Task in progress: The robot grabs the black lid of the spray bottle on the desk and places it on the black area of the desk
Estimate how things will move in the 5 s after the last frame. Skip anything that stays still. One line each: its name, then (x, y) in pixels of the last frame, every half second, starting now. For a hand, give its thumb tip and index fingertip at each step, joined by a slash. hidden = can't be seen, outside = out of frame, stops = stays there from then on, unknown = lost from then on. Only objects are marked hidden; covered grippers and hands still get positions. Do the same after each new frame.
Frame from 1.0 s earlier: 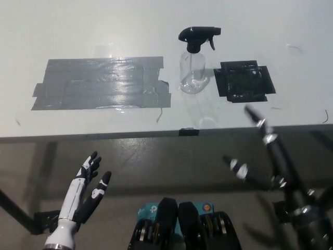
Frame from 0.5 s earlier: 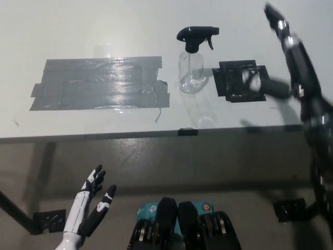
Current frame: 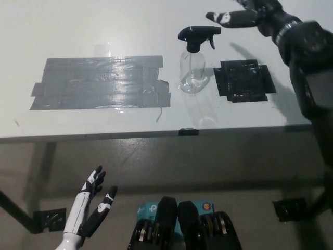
left robot hand: (114, 187)/(100, 167) (115, 182)/(101, 161) (117, 178)/(103, 157) (121, 175)/(106, 152) (123, 169)/(109, 145) (124, 165)/(111, 140) (125, 162)/(112, 137) (125, 161)/(112, 135) (124, 159)/(113, 133) (124, 158)/(113, 132) (125, 156)/(117, 130)
right robot hand: (207, 16)/(226, 0) (190, 39)/(196, 2) (197, 53)/(195, 17) (201, 45)/(195, 13) (206, 36)/(200, 18) (210, 30)/(210, 11) (196, 30)/(209, 1) (171, 28)/(190, 0) (176, 35)/(190, 0) (199, 46)/(200, 1) (194, 51)/(194, 11)

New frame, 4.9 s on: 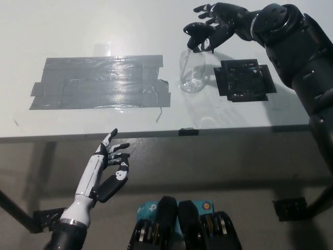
black spray bottle lid: (202, 35) (202, 35) (202, 33) (206, 22) (212, 8) hidden (256, 66) (252, 73) stops
left robot hand: (125, 156)/(117, 130) (126, 157)/(119, 129) (126, 156)/(119, 128) (126, 155)/(120, 127) (126, 153)/(121, 125) (126, 153)/(121, 126) (124, 153)/(119, 126) (123, 152)/(117, 125) (127, 150)/(117, 126) (123, 140)/(119, 122) (120, 131)/(120, 115)
right robot hand: (194, 51)/(194, 10) (194, 54)/(193, 15) (195, 47)/(193, 15) (199, 25)/(195, 12) (207, 10)/(200, 0) outside (257, 56)/(259, 43) (256, 57)/(264, 37) (247, 20)/(263, 7) (241, 64)/(260, 16) (243, 118)/(261, 67)

